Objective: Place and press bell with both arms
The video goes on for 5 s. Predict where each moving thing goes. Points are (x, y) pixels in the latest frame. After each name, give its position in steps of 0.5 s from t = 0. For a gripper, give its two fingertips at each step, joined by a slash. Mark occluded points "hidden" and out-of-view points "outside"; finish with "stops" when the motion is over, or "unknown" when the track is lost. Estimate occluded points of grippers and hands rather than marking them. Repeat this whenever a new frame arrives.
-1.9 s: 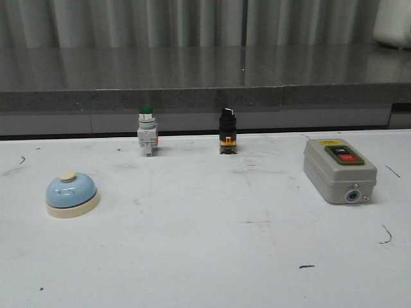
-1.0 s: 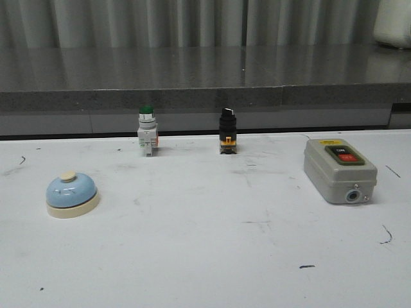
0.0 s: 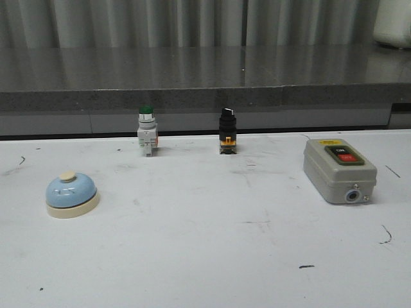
blue bell with cream base: (72, 195) (72, 195) (72, 195) (72, 195) (72, 195) (71, 195) (77, 177) (166, 174) (185, 182) stops
robot's left gripper: outside outside outside outside/(33, 79) (51, 162)/(95, 171) (54, 198)/(96, 208) (66, 188)/(95, 195) (164, 170)/(192, 179) (177, 184)/(208, 197) (174, 119)/(206, 127) (29, 72)/(29, 72)

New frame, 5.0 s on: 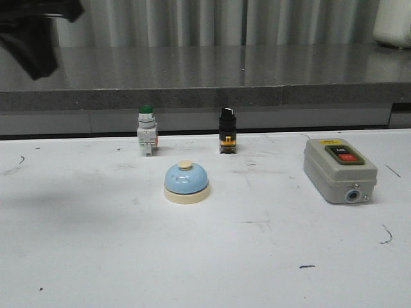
robot's left gripper: (45, 73)/(46, 73) outside outside stops
robot's right gripper: outside outside outside outside outside (246, 81)/(246, 81) (197, 100)/(197, 100) (203, 126)/(203, 126) (228, 25)/(228, 25) outside outside

